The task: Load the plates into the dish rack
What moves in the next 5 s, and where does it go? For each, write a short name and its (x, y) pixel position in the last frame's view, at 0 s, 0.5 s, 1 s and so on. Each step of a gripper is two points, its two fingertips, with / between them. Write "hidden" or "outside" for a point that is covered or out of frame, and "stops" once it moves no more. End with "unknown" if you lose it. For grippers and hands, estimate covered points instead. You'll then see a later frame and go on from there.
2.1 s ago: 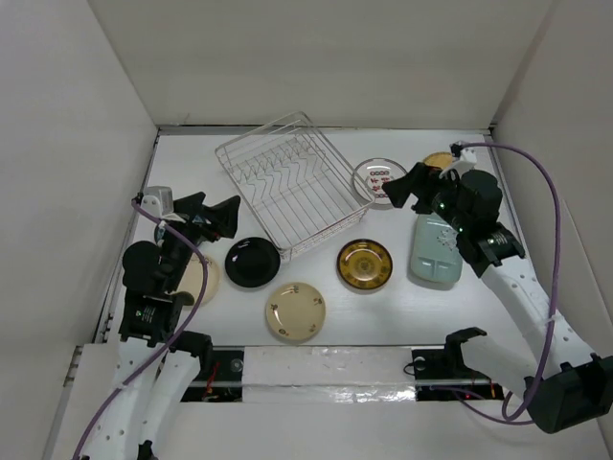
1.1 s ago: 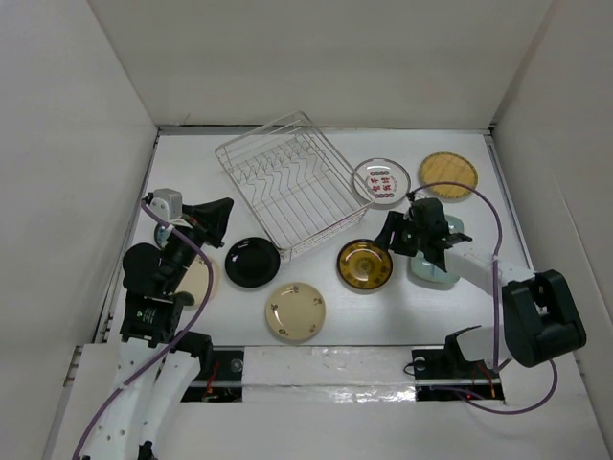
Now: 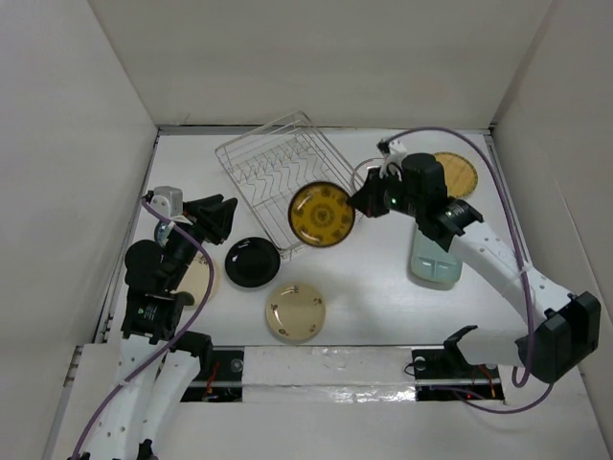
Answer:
amber plate with dark rim: (322, 215) (320, 134) (314, 130) (311, 136) hidden (312, 149) (312, 149) (312, 149) hidden (312, 149) hidden
beige plate with small flowers: (295, 311) (295, 311) (295, 311) (295, 311) (295, 311) (295, 311) (295, 311) (299, 316) (309, 228) (311, 138) (306, 140)
robot's left gripper: (222, 194)/(234, 197) (215, 194)/(228, 195) (206, 195)/(231, 195) (205, 189)/(235, 187) (193, 165)/(221, 156) (186, 157)/(210, 145) (193, 168)/(217, 162) (194, 203)/(226, 195) (204, 210)/(206, 209) stops
robot's right gripper: (349, 198)/(349, 198) (350, 118)/(350, 118) (334, 120)/(334, 120) (333, 121)/(333, 121) (331, 126)/(333, 126) (330, 161)/(330, 161) (319, 287)/(332, 281) (313, 299)/(314, 299) (320, 227)/(320, 227) (334, 128)/(334, 128) (330, 129)/(330, 129)

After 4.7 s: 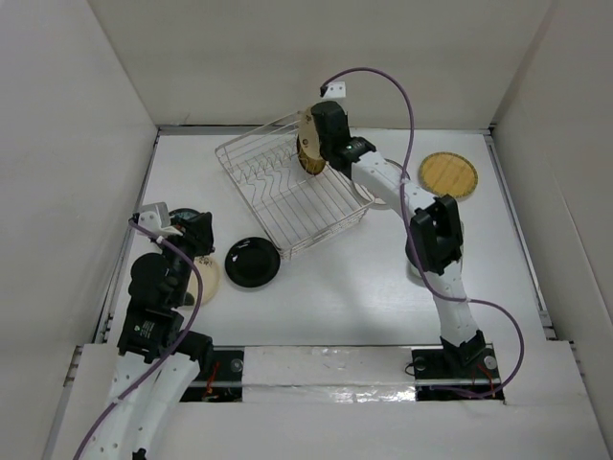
beige plate with small flowers: (311, 132) (303, 144) (303, 152) (305, 153) (305, 153) (305, 153) (305, 153) hidden (305, 153) stops
white plate with red pattern: (380, 182) (380, 182) (380, 182) (380, 182) (381, 180) (378, 136) (338, 122) (300, 141) (299, 138) (303, 134) (304, 136)
robot's right gripper: (335, 128)/(335, 128) (319, 136)/(325, 135) (372, 137)/(372, 137) (402, 188)/(411, 194) (404, 190)/(404, 190) (427, 142)/(427, 142) (342, 106)/(342, 106) (321, 129)/(321, 129) (315, 125)/(315, 125) (318, 121)/(318, 121) (318, 118)/(318, 118)

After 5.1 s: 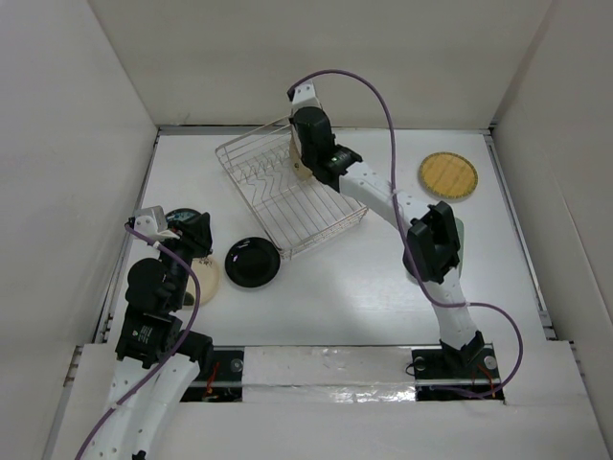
white plate with red pattern: (305, 136) (297, 153) stops
woven bamboo plate: (448, 175) (448, 175) (448, 175) (448, 175) (443, 171) (375, 104) (309, 126) (292, 143) (290, 153) stops
robot's right gripper: (317, 120)/(317, 120) (304, 138)/(321, 133) (458, 150)/(462, 153) (459, 191)/(463, 202) (457, 185)/(457, 185) (374, 87)/(374, 87) (314, 116)/(314, 116) (301, 140)/(301, 140) (326, 152)/(329, 152) (462, 212)/(470, 221) (453, 235)/(464, 253)

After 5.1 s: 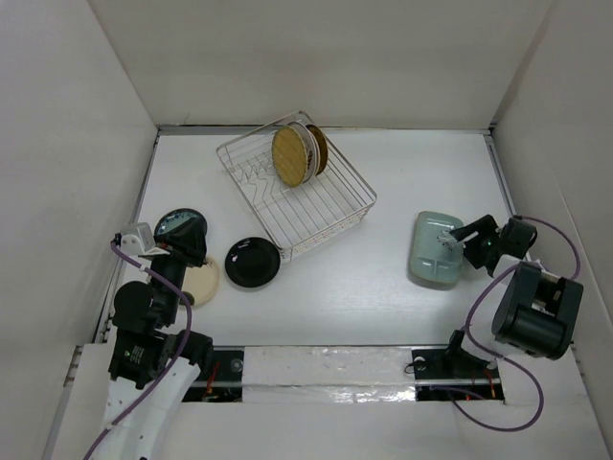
pale green rectangular plate: (437, 248) (418, 235) (404, 212) (335, 180) (290, 161) (284, 160) (283, 159) (282, 164) stops
robot's right gripper: (450, 233)/(460, 249) (438, 240)/(438, 240) (425, 196)/(425, 196) (320, 116)/(320, 116) (308, 135)/(308, 135) (294, 137)/(294, 137) (290, 140)/(290, 140) (280, 156)/(293, 147) (266, 164)/(266, 164) (292, 289)/(300, 287) (270, 282)/(277, 288)

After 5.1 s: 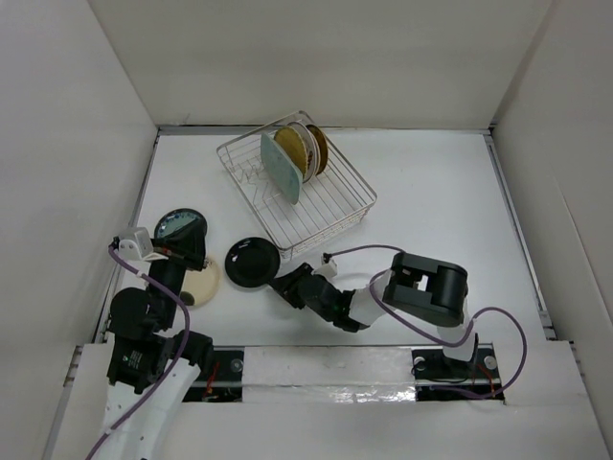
glossy black plate: (252, 262) (253, 269) (252, 236) (245, 148) hidden hidden (262, 173) stops
cream plate with dark patch: (193, 280) (193, 280) (193, 280) (193, 280) (193, 280) (193, 280) (193, 280) (194, 285) (203, 277) (231, 194) (263, 128)
robot's left gripper: (198, 218)/(201, 218) (199, 220)/(203, 220) (196, 220)/(199, 220) (194, 221)/(197, 221) (198, 220)/(201, 220) (200, 219)/(204, 219) (187, 220)/(189, 220) (181, 220)/(184, 220) stops
robot's right gripper: (270, 281)/(274, 286) (271, 272)/(271, 272) (267, 291)/(267, 291) (271, 149)/(271, 149) (283, 152)/(283, 152) (270, 159)/(282, 155) (212, 208)/(212, 208) (210, 272)/(222, 262) (220, 280)/(220, 280) (263, 151)/(263, 151) (288, 125)/(288, 125)

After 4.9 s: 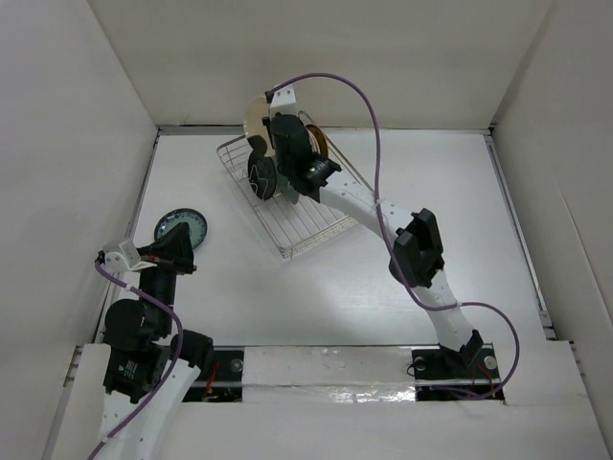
cream plate with dark patch: (262, 126) (269, 135) (269, 147) (269, 163) (295, 205) (300, 214) stops
blue patterned plate: (181, 230) (181, 230) (181, 230) (181, 230) (181, 230) (181, 230) (181, 230) (180, 231) (176, 242) (192, 220) (218, 147)
robot's right gripper: (284, 118)/(284, 118) (293, 120)/(293, 120) (282, 132)/(282, 132) (271, 148)/(279, 144) (264, 133)/(264, 133) (208, 214)/(219, 204) (201, 242)/(218, 232) (200, 234)/(206, 233) (199, 235)/(199, 235) (208, 224)/(208, 224) (247, 142)/(247, 142)

